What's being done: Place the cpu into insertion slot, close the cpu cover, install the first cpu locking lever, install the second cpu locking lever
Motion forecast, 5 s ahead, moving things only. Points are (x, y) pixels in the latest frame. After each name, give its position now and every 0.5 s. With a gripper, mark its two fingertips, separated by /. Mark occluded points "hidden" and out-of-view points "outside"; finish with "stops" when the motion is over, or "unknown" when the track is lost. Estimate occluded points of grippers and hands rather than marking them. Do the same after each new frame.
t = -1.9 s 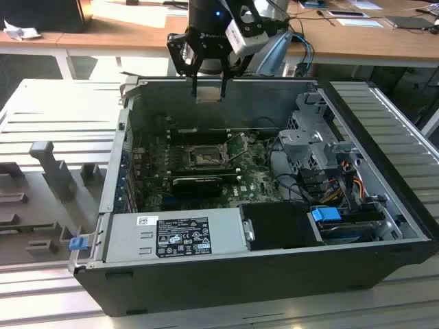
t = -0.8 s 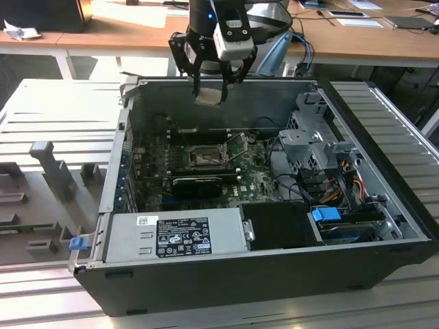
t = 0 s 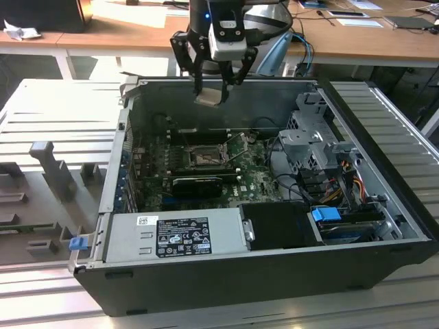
gripper: (223, 101)/(200, 95) (223, 102)/(202, 95) (224, 103)/(203, 94) (224, 103)/(204, 94) (224, 104)/(205, 94) (224, 105)/(207, 95) (224, 106)/(208, 95) (223, 107)/(209, 95) stops

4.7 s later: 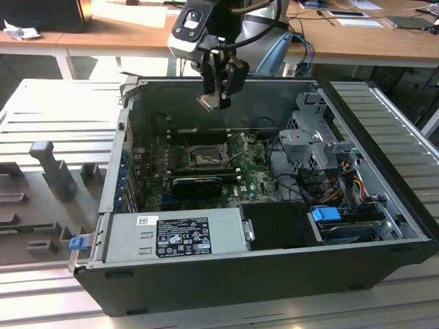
silver square CPU: (212, 101) (212, 102) (212, 102) (212, 103) (213, 104) (213, 104) (213, 105) (212, 107) (212, 108) stops
gripper: (223, 108)/(211, 96) (222, 109)/(212, 96) (222, 110)/(213, 97) (222, 111)/(213, 97) (222, 111)/(213, 98) (222, 112)/(213, 98) (222, 113)/(213, 99) (222, 114)/(213, 101) (221, 116)/(213, 102) stops

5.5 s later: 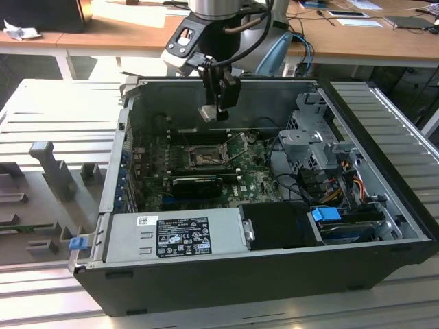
silver square CPU: (212, 112) (212, 115) (212, 116) (212, 119) (212, 123) (212, 127) (212, 130) (211, 134) (210, 139) (208, 146) (206, 152)
gripper: (221, 120)/(212, 107) (221, 122)/(212, 109) (221, 124)/(212, 110) (220, 127)/(213, 113) (219, 131)/(214, 117) (218, 137)/(214, 122) (217, 139)/(214, 125) (216, 142)/(213, 128) (216, 146)/(213, 132) (213, 155)/(211, 141) (210, 161)/(208, 147)

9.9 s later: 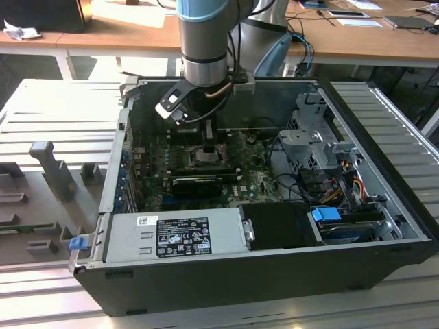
gripper: (209, 152)/(209, 152) (213, 152)/(213, 152) (214, 151)/(214, 151) (214, 148)/(214, 148) (216, 145)/(216, 145) (216, 145)/(216, 145) (217, 145)/(217, 145) stops

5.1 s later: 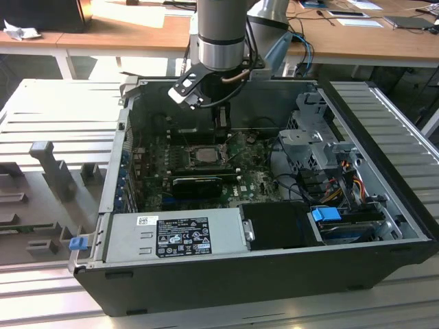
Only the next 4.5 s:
gripper: (220, 143)/(220, 143) (220, 142)/(220, 142) (222, 141)/(221, 141) (223, 141)/(223, 140) (225, 139)/(225, 139) (228, 139)/(228, 138) (231, 137)/(231, 137) (235, 137)/(235, 136) (239, 137)/(239, 136) (241, 136)/(241, 136)

